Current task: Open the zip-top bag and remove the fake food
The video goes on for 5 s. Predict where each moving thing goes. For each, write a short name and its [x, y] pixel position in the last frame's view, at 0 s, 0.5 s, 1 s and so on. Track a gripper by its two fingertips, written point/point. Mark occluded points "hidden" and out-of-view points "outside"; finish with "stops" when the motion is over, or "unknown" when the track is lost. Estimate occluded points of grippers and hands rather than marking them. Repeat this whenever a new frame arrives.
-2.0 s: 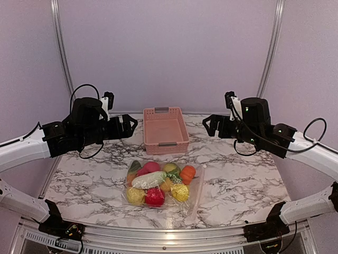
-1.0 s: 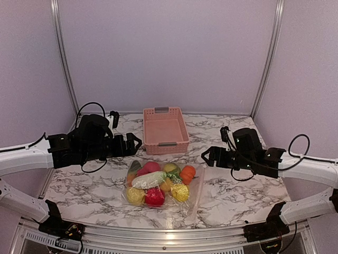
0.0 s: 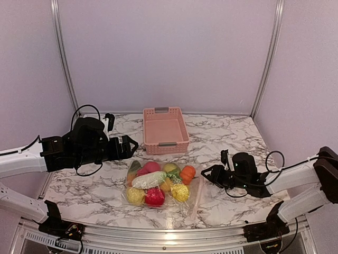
clear zip-top bag of fake food: [164, 187] [164, 187] [164, 187] [163, 186] [163, 175] [169, 159] [178, 149] [174, 152] [174, 153] stops
white toy radish with green leaves: [152, 179] [152, 179] [152, 179] [152, 180] [150, 175] [153, 166] [165, 162] [164, 170] [165, 172] [165, 173] [167, 175]
robot's left gripper: [119, 148]/[138, 145] [120, 144]/[140, 141] [121, 144]/[141, 141] [122, 141]/[142, 140] [131, 131]/[150, 136] [137, 106]/[149, 119] [152, 100]/[155, 113] [157, 104]/[156, 114] [159, 111]/[157, 117] [159, 115]/[159, 116] [161, 118]/[161, 118]
robot's right gripper: [202, 172]/[207, 176] [199, 169]/[203, 172] [201, 172]/[205, 176] [199, 172]/[199, 173] [194, 151]/[194, 151] [187, 121]/[187, 121] [176, 111]/[176, 111] [168, 118]/[168, 118] [168, 120]/[168, 120] [168, 120]/[168, 120] [161, 120]/[167, 109]

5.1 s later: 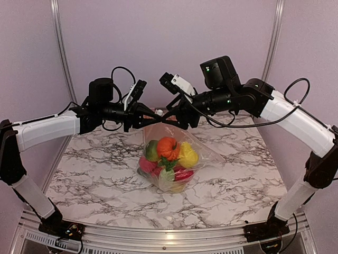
clear zip-top bag of fake food: [175, 156] [175, 156] [175, 156] [174, 156] [174, 156] [173, 157] [172, 157] [171, 155] [168, 152] [166, 149] [165, 148]
white toy radish with green leaves: [167, 175] [167, 175] [167, 175] [167, 176] [166, 176] [166, 177] [166, 177] [166, 176] [163, 174] [160, 172] [158, 171]
robot's left gripper: [161, 118]/[161, 118] [162, 119]/[162, 119] [161, 120]/[161, 120] [161, 119]/[161, 119] [160, 120]/[160, 120] [159, 122]/[159, 122] [157, 121]/[157, 121] [155, 120]/[155, 120] [150, 115]/[150, 115] [145, 112]/[145, 112] [143, 112]/[143, 112]
robot's right gripper: [161, 119]/[167, 109] [158, 117]/[161, 110] [157, 116]/[159, 111] [158, 113]/[159, 112] [158, 113]/[159, 113] [159, 116]/[159, 116] [160, 117]/[161, 116] [169, 122]/[169, 121] [181, 129]/[182, 128] [188, 133]/[189, 133] [196, 138]/[196, 137]

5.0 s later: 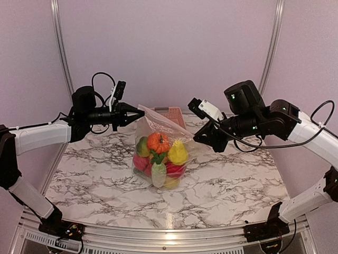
clear zip-top bag of fake food: [165, 148] [165, 148] [163, 147] [161, 144] [161, 143] [163, 144] [163, 145] [163, 145] [161, 145] [159, 148] [157, 150]
white toy radish with green leaves: [158, 171] [158, 170] [157, 170] [158, 167] [164, 162] [165, 165] [165, 165] [165, 165] [164, 166] [161, 172] [159, 174]
robot's left gripper: [143, 112]/[143, 112] [141, 112]/[141, 112] [140, 113]/[140, 113] [137, 110]/[137, 110] [140, 114]/[140, 114] [143, 117]/[143, 117] [142, 119]/[142, 119] [142, 120]/[142, 120] [140, 113]/[140, 118] [121, 97]/[128, 97] [115, 138]/[119, 130]
robot's right gripper: [196, 138]/[196, 137] [200, 141]/[200, 141] [202, 143]/[203, 142] [201, 152]/[209, 142] [179, 110]/[191, 99] [175, 105]/[182, 97] [168, 113]/[173, 106] [164, 119]/[167, 114] [164, 118]/[164, 118] [158, 118]/[158, 118] [151, 121]/[151, 121]

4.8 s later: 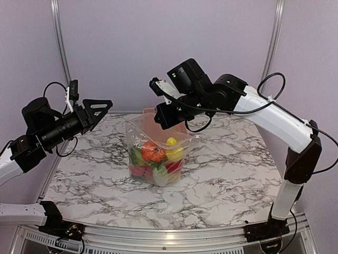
clear zip-top bag of fake food: [158, 149] [156, 151] [150, 156] [146, 160] [141, 161] [120, 165] [104, 172] [125, 177] [131, 179] stops
white toy radish with green leaves: [161, 173] [158, 176] [154, 179] [151, 182] [145, 181] [114, 180] [90, 183] [109, 182] [119, 180] [124, 178] [123, 178]
robot's left gripper: [107, 108]/[111, 102] [129, 157]/[134, 150] [131, 156]/[134, 150] [129, 165]/[132, 161] [128, 163]/[128, 163] [77, 120]/[77, 120] [98, 146]/[98, 146] [133, 150]/[133, 150] [152, 145]/[152, 145] [156, 143]/[156, 143] [152, 143]/[159, 139]
robot's right gripper: [155, 120]/[155, 120] [149, 122]/[149, 122] [139, 131]/[139, 131] [139, 133]/[139, 133] [136, 136]/[136, 136] [119, 131]/[119, 131] [133, 162]/[133, 162] [162, 166]/[164, 166] [161, 153]/[172, 147] [155, 165]/[163, 159] [156, 163]/[156, 163]

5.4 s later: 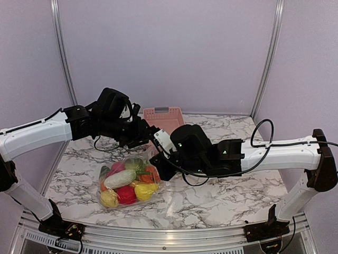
robot's left gripper: [149, 140]/[157, 135] [137, 141]/[144, 138] [144, 147]/[150, 146] [145, 149]/[152, 148] [144, 151]/[151, 150] [145, 151]/[151, 151] [147, 150]/[147, 150] [146, 150]/[146, 150] [152, 149]/[152, 149] stops
robot's right gripper: [150, 161]/[150, 161] [147, 161]/[147, 161] [146, 161]/[146, 161] [144, 161]/[144, 161] [144, 161]/[144, 161] [144, 161]/[144, 161] [143, 162]/[145, 161] [154, 156]/[161, 152] [155, 167]/[160, 164] [147, 166]/[153, 164] [145, 167]/[150, 166]

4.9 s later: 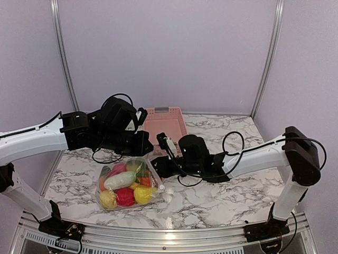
clear zip-top bag of fake food: [130, 181] [130, 180] [129, 181] [127, 175] [128, 173] [128, 172] [128, 171] stops
white toy radish with green leaves: [123, 179] [123, 179] [123, 178] [128, 165] [133, 155] [144, 134] [168, 104] [163, 112] [157, 115] [160, 123] [160, 124]
robot's left gripper: [153, 148]/[153, 148] [154, 147]/[154, 147] [146, 145]/[146, 145] [131, 137]/[131, 137] [124, 138]/[124, 138] [122, 140]/[122, 140] [121, 140]/[121, 140] [121, 138]/[121, 138] stops
robot's right gripper: [145, 166]/[150, 165] [141, 165]/[145, 164] [141, 163]/[141, 163] [136, 144]/[136, 144] [139, 134]/[139, 134] [142, 110]/[142, 110] [165, 79]/[165, 79] [170, 92]/[170, 92] [161, 100]/[161, 100] [163, 103]/[170, 103] [164, 102]/[175, 102]

